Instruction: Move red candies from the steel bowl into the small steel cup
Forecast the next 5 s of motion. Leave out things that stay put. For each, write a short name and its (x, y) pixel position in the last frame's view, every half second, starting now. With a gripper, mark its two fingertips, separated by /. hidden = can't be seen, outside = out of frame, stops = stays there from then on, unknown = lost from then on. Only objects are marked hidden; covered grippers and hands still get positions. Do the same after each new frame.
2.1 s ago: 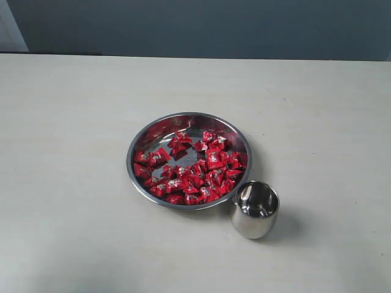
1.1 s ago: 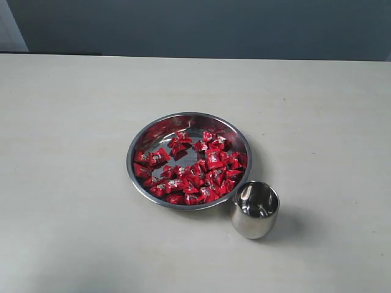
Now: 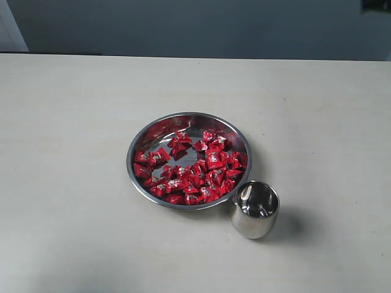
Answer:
red wrapped candy: (158, 157) (158, 157) (158, 157) (158, 157) (158, 157) (158, 157) (159, 158) (157, 142) hidden hidden hidden
robot's right gripper: outside (176, 101)/(192, 92) (151, 141)/(166, 131) (152, 152)/(167, 143) (143, 153)/(162, 142) (142, 156)/(160, 144) (147, 161)/(159, 153) (145, 138)/(154, 133) (181, 142)/(191, 135) (214, 173)/(223, 166) (246, 179)/(257, 171)

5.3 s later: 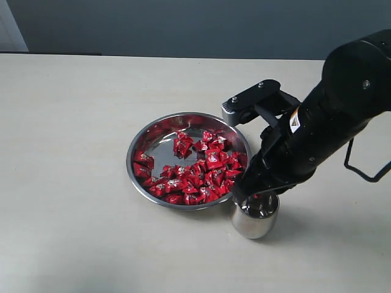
red wrapped candy: (257, 192) hidden hidden (254, 195) (255, 206) (254, 209) stops
red wrapped candy: (182, 148) (182, 148) (182, 148) (182, 148) (182, 148) (182, 148) (182, 148) (182, 148) (183, 148) (194, 142) (204, 135)
robot's right gripper: (251, 193)/(261, 186) (245, 185)/(256, 178) (248, 188)/(258, 181) (248, 190)/(259, 183) (249, 203)/(258, 196) (237, 195)/(257, 180) (189, 138)/(209, 127) (172, 139)/(191, 130) (173, 153)/(190, 144) (180, 139)/(181, 139) (187, 131)/(188, 131)

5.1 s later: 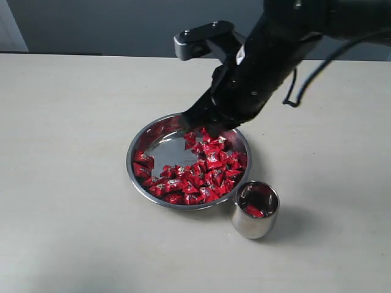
red wrapped candy: (206, 134) (250, 187) (248, 204) stops
red wrapped candy: (183, 172) (183, 172) (183, 172) (183, 172) (183, 172) (183, 172) (183, 172) (183, 172) hidden (173, 146) hidden
robot's right gripper: (203, 134)/(203, 134) (252, 189)/(253, 189) (247, 193)/(266, 179) (206, 123)/(228, 114) (183, 138)/(202, 130) (176, 167)/(194, 158) (173, 164)/(190, 154) (172, 167)/(189, 158) (165, 180)/(182, 170) (172, 169)/(173, 169) (186, 123)/(186, 123)

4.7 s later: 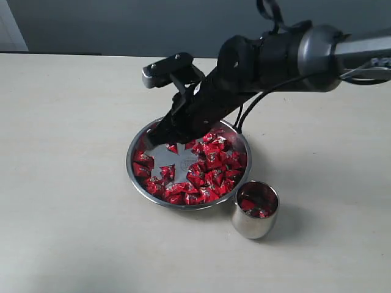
red wrapped candy: (173, 146) hidden hidden (263, 211) stops
red wrapped candy: (167, 173) (167, 173) (167, 173) (167, 173) (167, 173) (167, 173) (167, 171) (163, 160) (160, 149) hidden hidden
robot's right gripper: (165, 140)/(166, 140) (224, 150)/(224, 150) (250, 178)/(250, 177) (251, 192)/(251, 192) (242, 197)/(259, 185) (205, 142)/(224, 132) (157, 164)/(179, 150) (152, 177)/(173, 165) (160, 163)/(160, 162) (188, 128)/(189, 127) (244, 167)/(245, 167)

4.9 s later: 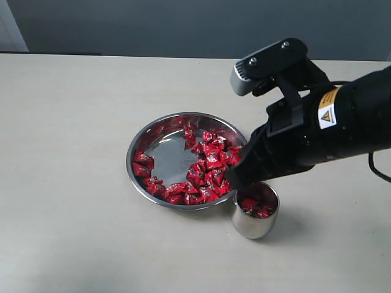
red wrapped candy: (189, 137) (189, 137) (189, 137) (189, 137) (189, 137) (188, 138) (187, 140) (185, 142) (183, 137) (181, 130) (179, 123)
robot's right gripper: (241, 159)/(242, 159) (258, 196)/(258, 195) (234, 184)/(253, 171) (192, 155)/(210, 145) (162, 135)/(179, 126) (180, 139)/(196, 131) (178, 140)/(193, 132) (176, 142)/(191, 135) (175, 140)/(190, 134) (177, 143)/(189, 137) (181, 124)/(181, 124)

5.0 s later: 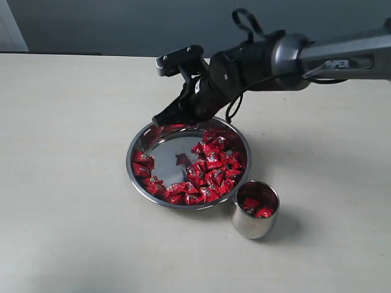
red wrapped candy: (179, 123) (203, 149) (227, 175) (251, 200) stops
red wrapped candy: (199, 148) (199, 148) (199, 148) (199, 148) (199, 148) (199, 148) hidden (196, 150) (193, 133) hidden hidden
robot's right gripper: (181, 124)/(181, 124) (252, 147)/(252, 147) (265, 191)/(265, 190) (242, 182)/(263, 174) (200, 117)/(220, 111) (180, 141)/(197, 133) (184, 152)/(200, 143) (189, 152)/(196, 148) (185, 122)/(185, 122) (223, 157)/(224, 156) (254, 195)/(255, 194)

